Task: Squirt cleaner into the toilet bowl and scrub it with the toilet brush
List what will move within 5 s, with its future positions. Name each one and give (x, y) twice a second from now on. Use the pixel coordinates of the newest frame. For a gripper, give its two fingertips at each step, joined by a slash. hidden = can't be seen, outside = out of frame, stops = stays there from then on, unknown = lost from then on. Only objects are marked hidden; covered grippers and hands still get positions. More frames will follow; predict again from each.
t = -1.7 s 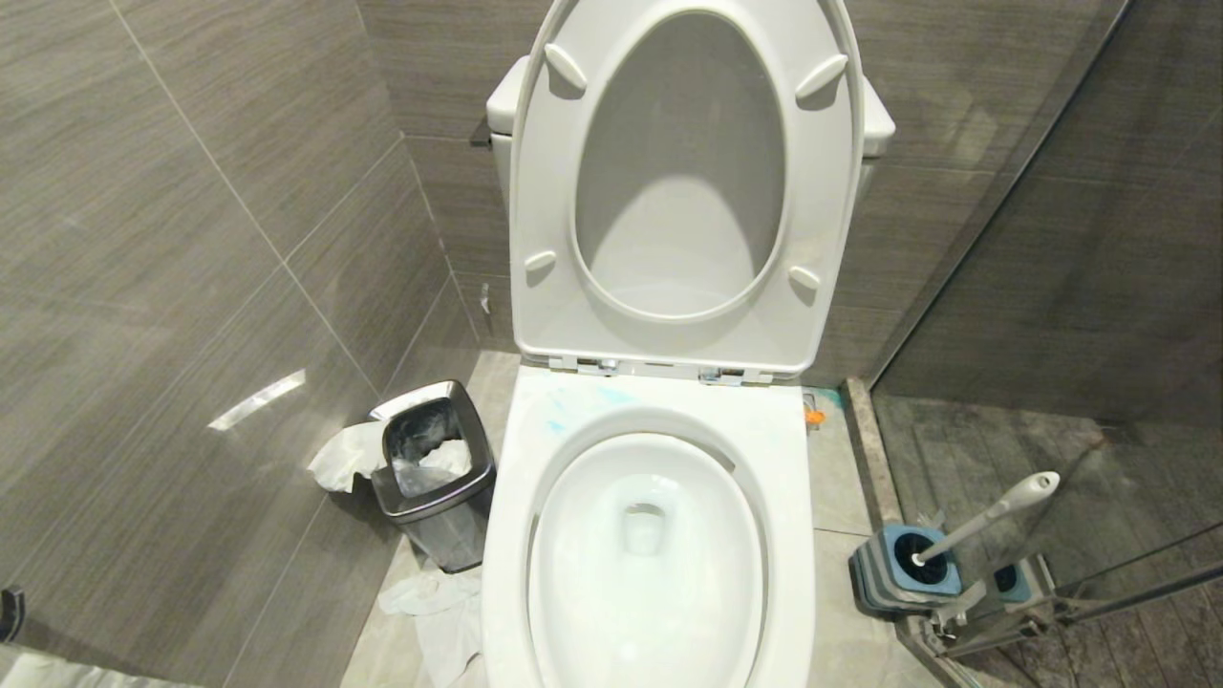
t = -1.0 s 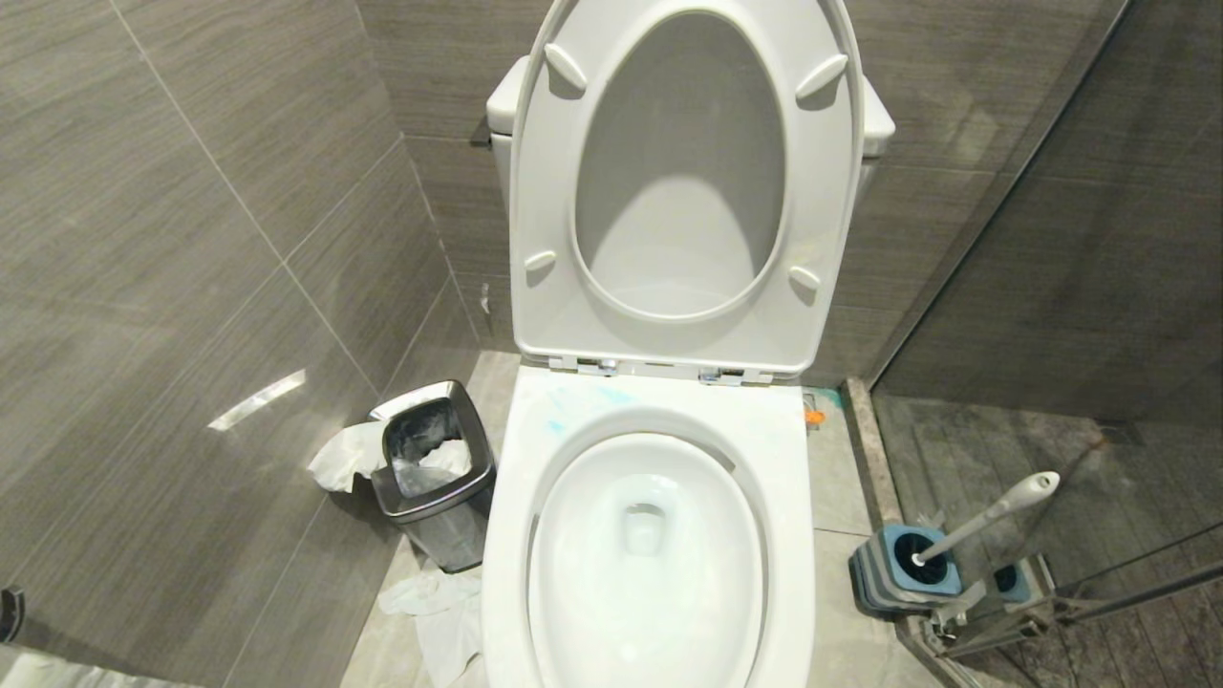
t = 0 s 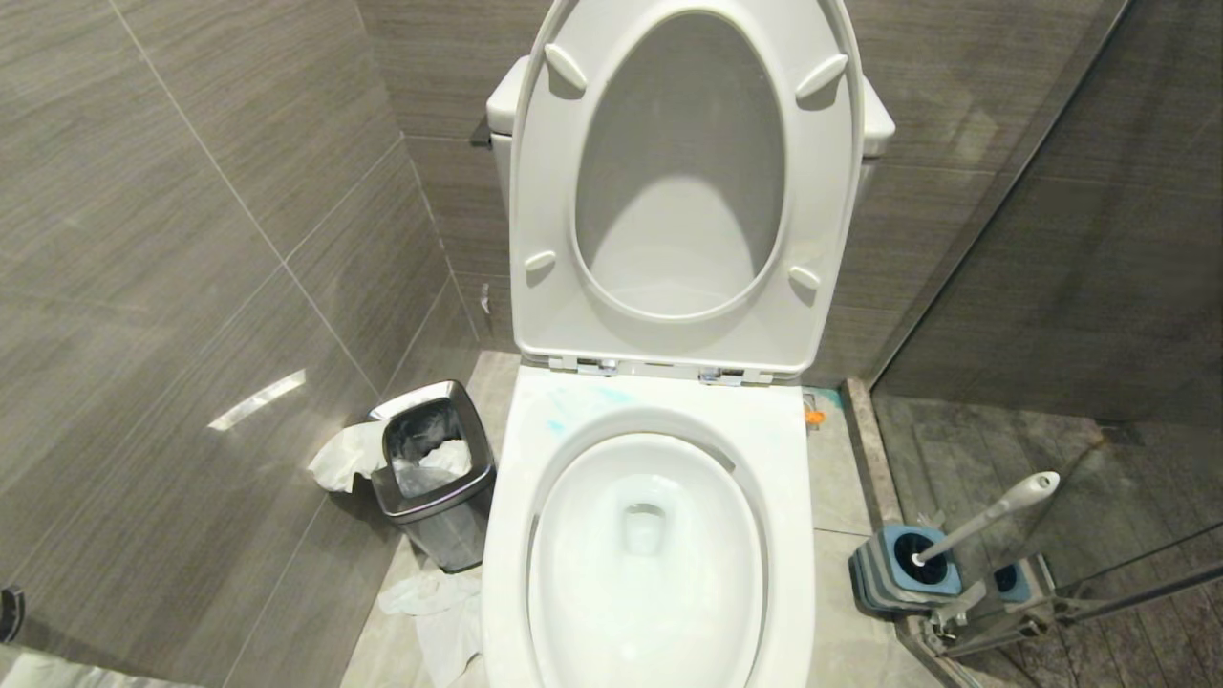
white cleaner bottle with orange cap: (782, 436) (782, 436) (782, 436) (782, 436) (782, 436) (785, 428) (795, 409) (808, 387) (818, 375) hidden hidden

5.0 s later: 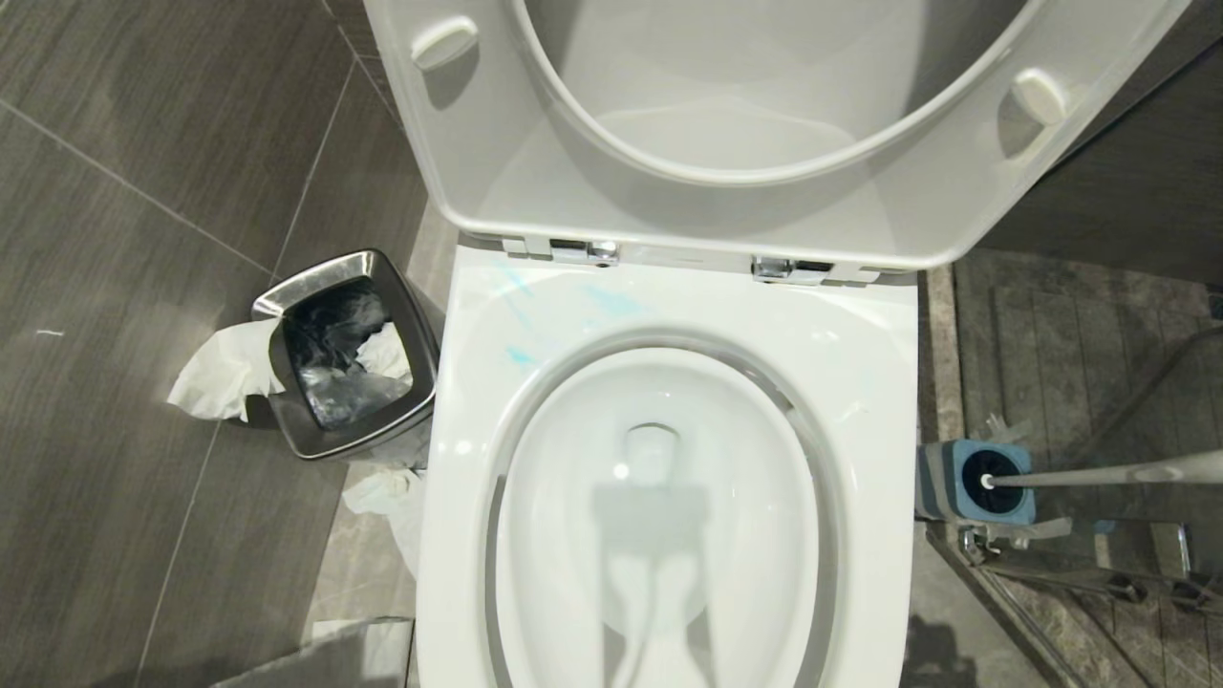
robot's right gripper: outside outside outside outside (1205, 581)/(1207, 581) (1041, 479)/(1043, 479) (961, 456)/(962, 456) (935, 459)/(936, 459) (911, 429)/(917, 429) (869, 419)/(914, 413) (856, 407)/(916, 400)

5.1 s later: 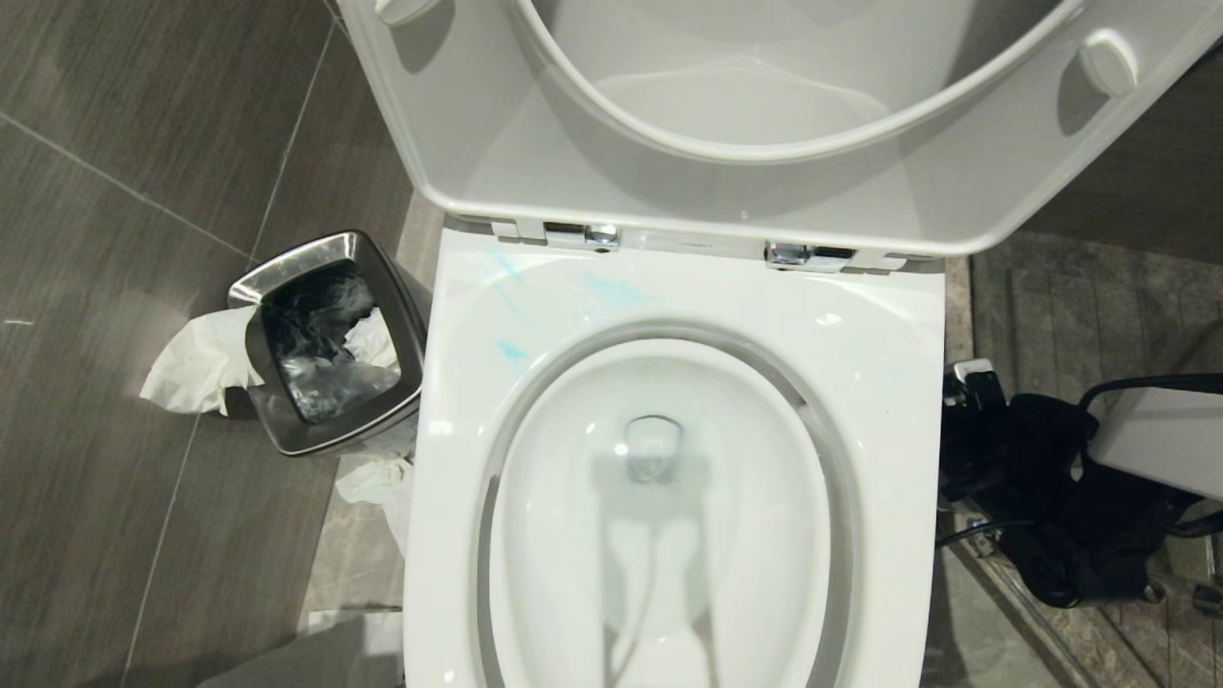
robot's right gripper: (855, 405)/(916, 397) (847, 387)/(912, 378) (829, 358)/(894, 348) (810, 334)/(874, 322) (805, 321)/(871, 306) (798, 314)/(862, 297) (797, 310)/(861, 293) (795, 312)/(859, 295) (804, 309)/(841, 298) (810, 306)/(841, 297) (838, 283)/(871, 275)

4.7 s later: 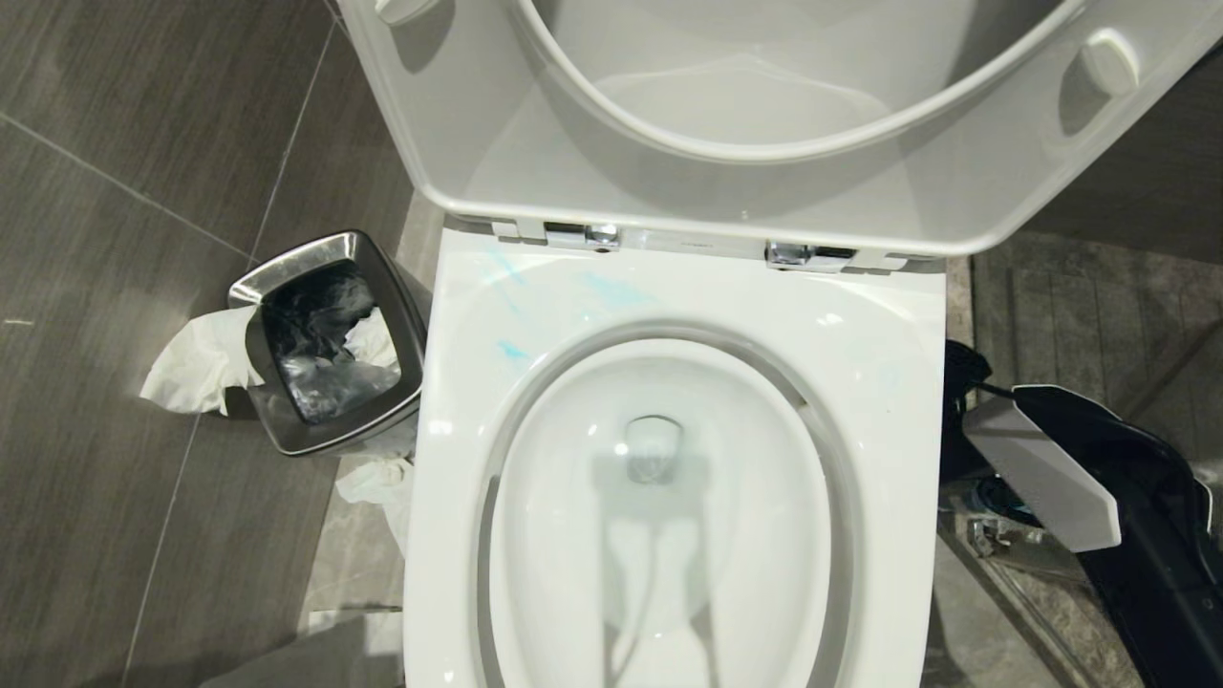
white cleaner bottle with orange cap: hidden (902, 305) (955, 268) (1036, 219) (1116, 216) (1184, 282) (1205, 332) (1214, 342) (1215, 346) (1213, 353) (1200, 374)
robot's right gripper: (820, 297)/(852, 289) (851, 272)/(886, 265) (907, 236)/(947, 229) (982, 208)/(1032, 203) (1098, 195)/(1161, 194) outside outside outside outside outside outside

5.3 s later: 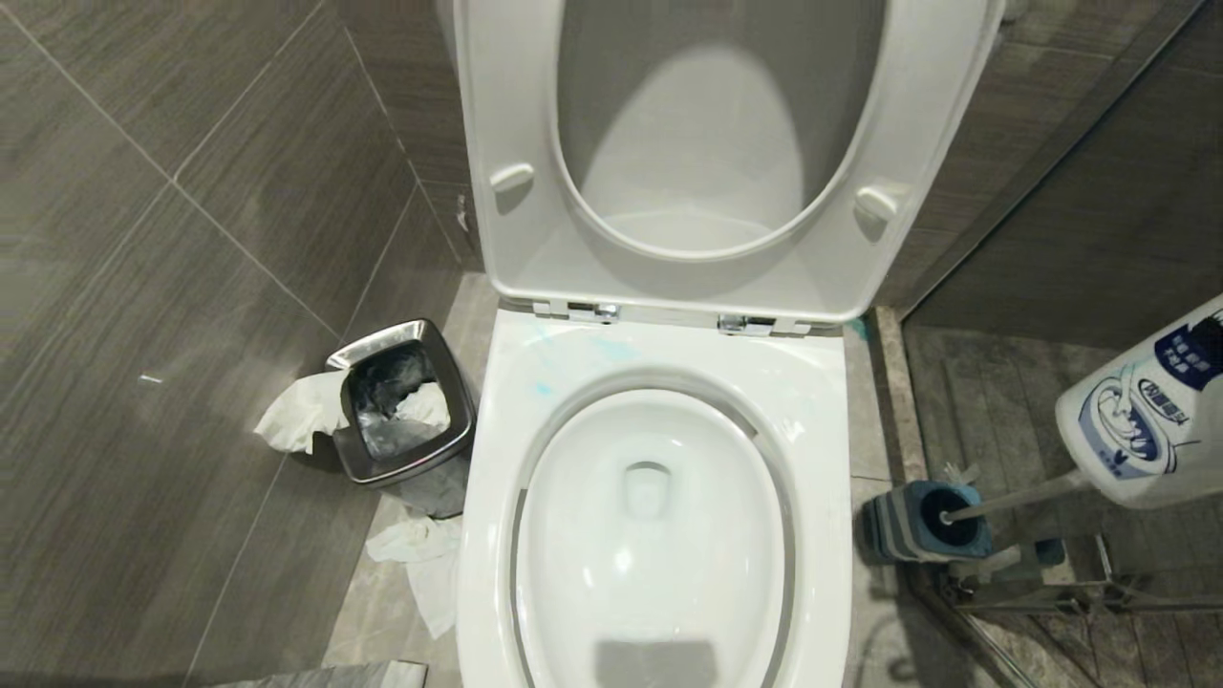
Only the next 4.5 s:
white cleaner bottle with orange cap: (1187, 394) (1176, 430) (1166, 459) (1160, 476) (1168, 475) (1107, 416) (1012, 387) (906, 376) (840, 376) (811, 385)
robot's right gripper: outside outside (1212, 385)/outside (1196, 401)/outside (1175, 419)/outside (1078, 381)/(1142, 371) (933, 382)/(993, 370) (845, 380)/(901, 367) (796, 371)/(848, 353) (781, 377)/(829, 353)

